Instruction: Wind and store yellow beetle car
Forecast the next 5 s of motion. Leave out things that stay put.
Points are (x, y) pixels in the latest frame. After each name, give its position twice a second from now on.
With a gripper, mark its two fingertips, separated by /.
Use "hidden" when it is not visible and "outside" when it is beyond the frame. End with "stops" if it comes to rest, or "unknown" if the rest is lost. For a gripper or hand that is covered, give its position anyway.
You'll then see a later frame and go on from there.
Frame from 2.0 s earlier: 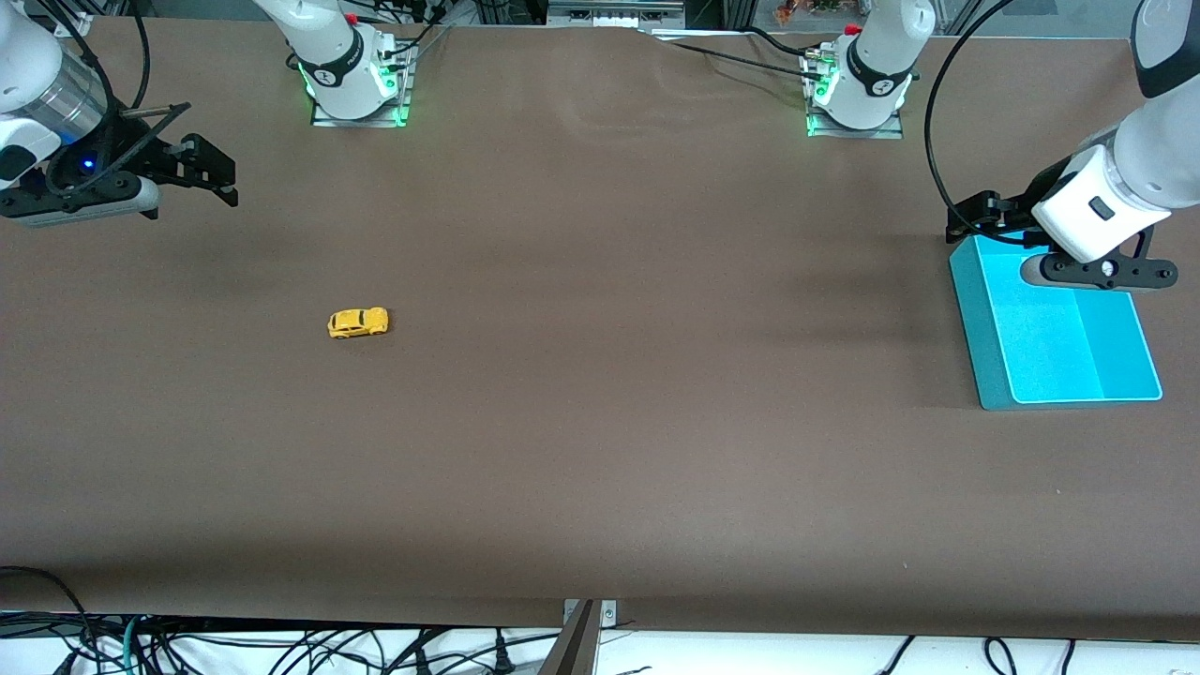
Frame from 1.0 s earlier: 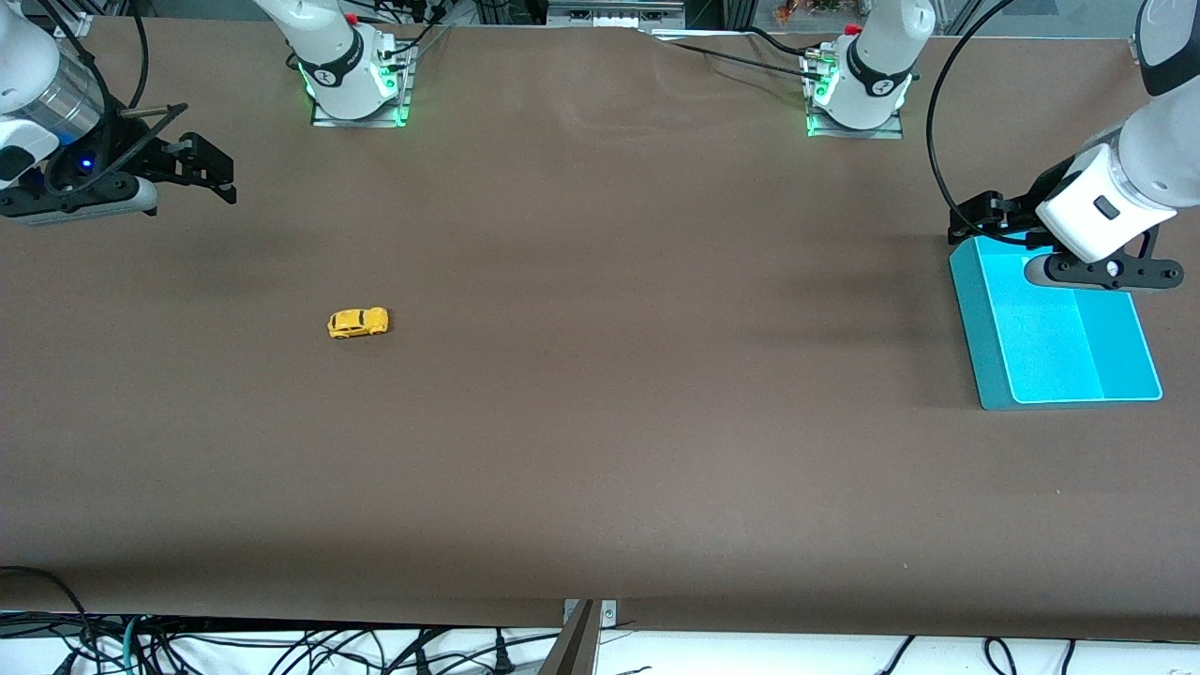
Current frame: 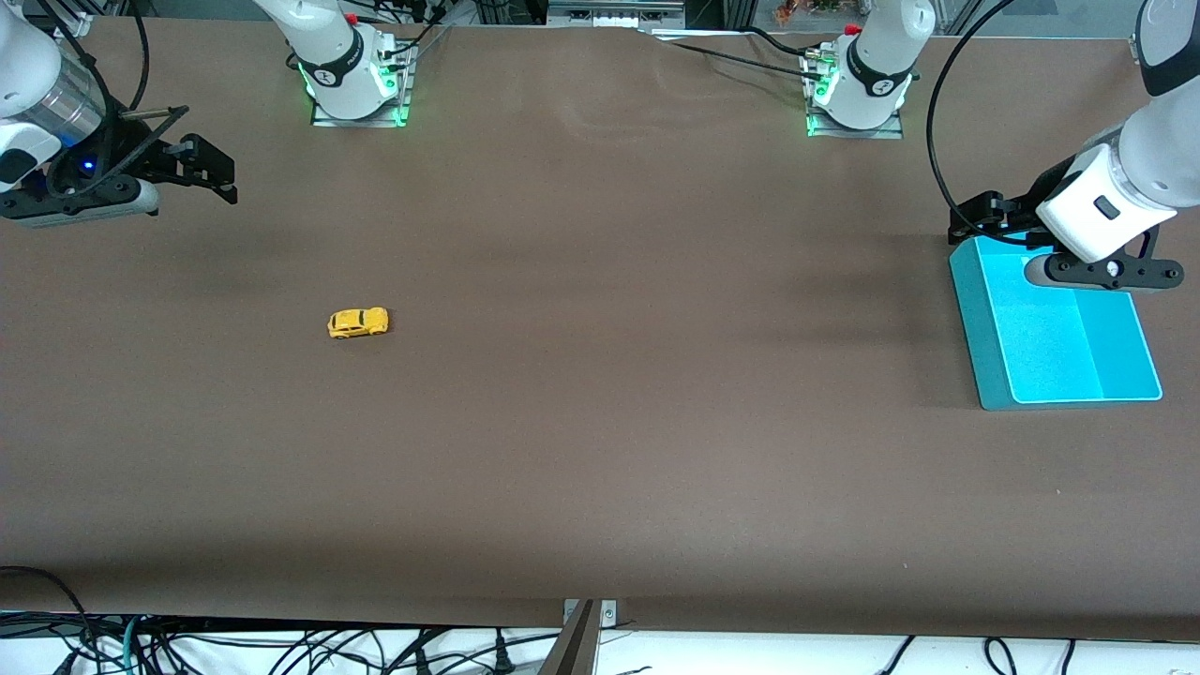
robot's right gripper: (160, 209)/(232, 198) (161, 209)/(233, 197) (162, 208)/(233, 197) (166, 209)/(236, 198) (184, 232)/(252, 222) (250, 287)/(306, 271) (303, 325)/(334, 281) (342, 342)/(350, 296) (355, 338)/(358, 302) (357, 331)/(360, 311) (368, 329)/(370, 309)

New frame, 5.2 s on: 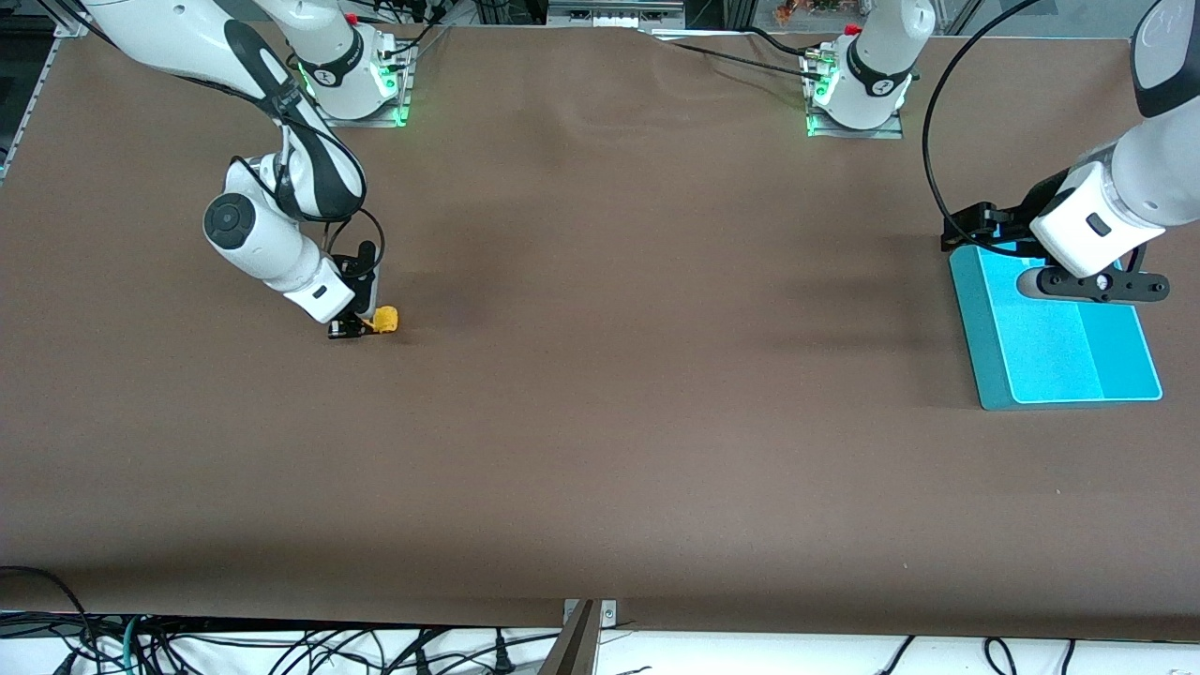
yellow toy beetle car: (369, 321) (334, 323) (285, 323) (247, 319) (246, 319) (326, 319) (520, 327) (722, 337) (925, 346) (937, 345) (937, 345)
robot's left gripper: (947, 242)/(1015, 247) (949, 247)/(1016, 251) (948, 247)/(1015, 251) (933, 247)/(1000, 254) (891, 241)/(958, 254) (871, 232)/(932, 259) (886, 233)/(937, 275) (916, 253)/(950, 304) (919, 275)/(936, 330) (943, 311)/(951, 363) (942, 328)/(944, 378)
robot's right gripper: (367, 329)/(369, 309) (334, 333)/(337, 312) (278, 333)/(281, 313) (241, 328)/(246, 308) (242, 328)/(247, 306) (249, 343)/(255, 304) (213, 350)/(223, 298) (179, 312)/(215, 258) (151, 269)/(215, 236) (157, 235)/(224, 215) (157, 234)/(225, 214)

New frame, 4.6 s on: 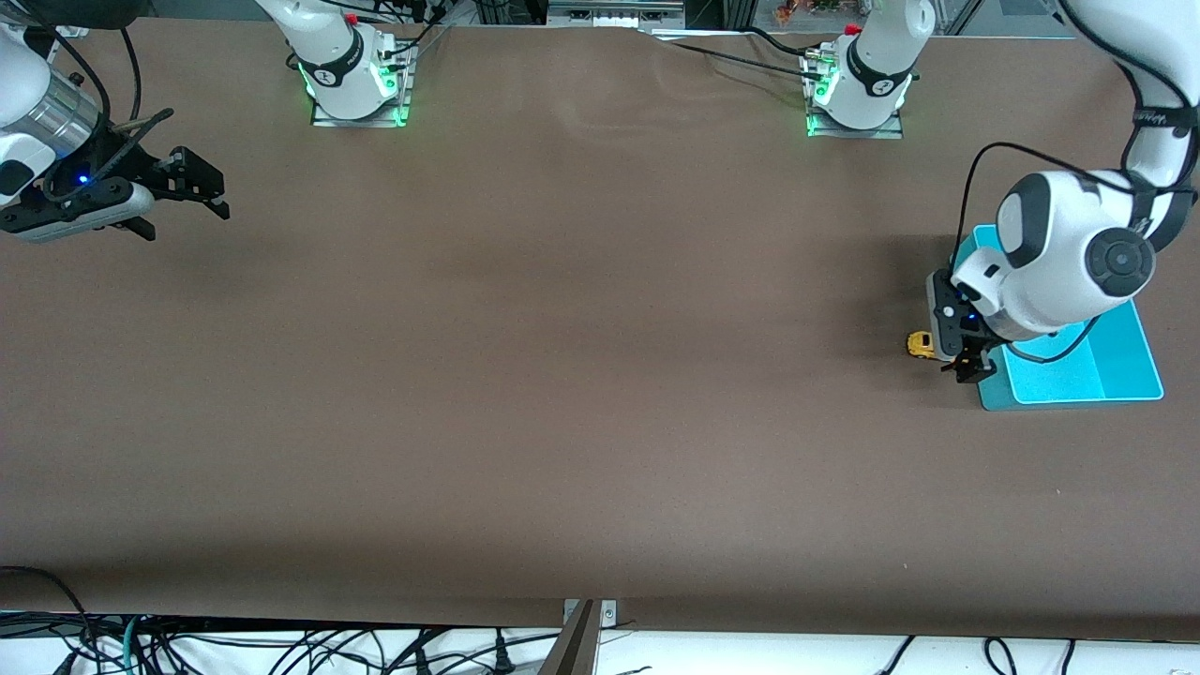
yellow toy beetle car: (937, 345) (937, 345) (937, 345) (937, 345) (937, 345) (935, 346) (935, 344) (994, 331) (1069, 314) (1060, 322) (1039, 335)
robot's left gripper: (942, 315)/(948, 367) (944, 329)/(946, 378) (950, 328)/(953, 375) (944, 322)/(948, 367) (939, 319)/(942, 364) (933, 335)/(934, 358) (926, 335)/(925, 358) (982, 327)/(981, 353) (1070, 302)/(1073, 328) (1061, 310)/(1066, 334) (1032, 326)/(1037, 349)

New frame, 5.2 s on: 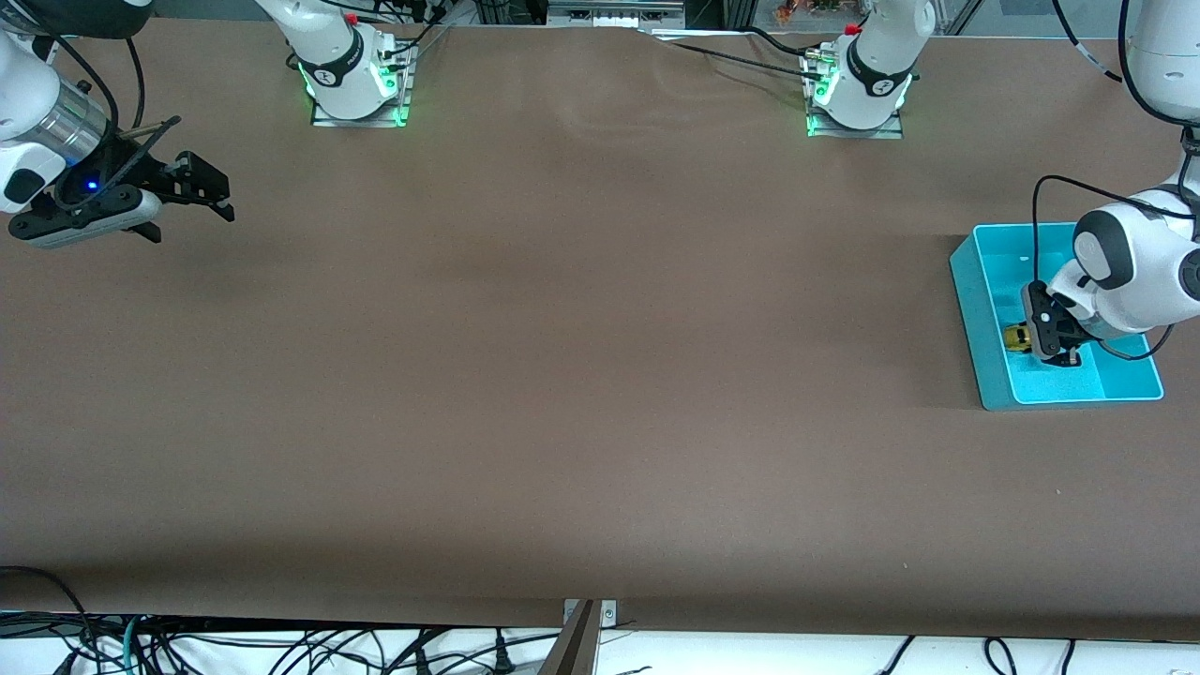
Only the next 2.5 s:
robot's left gripper: (1026, 327)/(1031, 350) (1024, 326)/(1030, 353) (1034, 321)/(1047, 368) (1045, 312)/(1068, 363) (1009, 287)/(1048, 338) (958, 264)/(1017, 295)

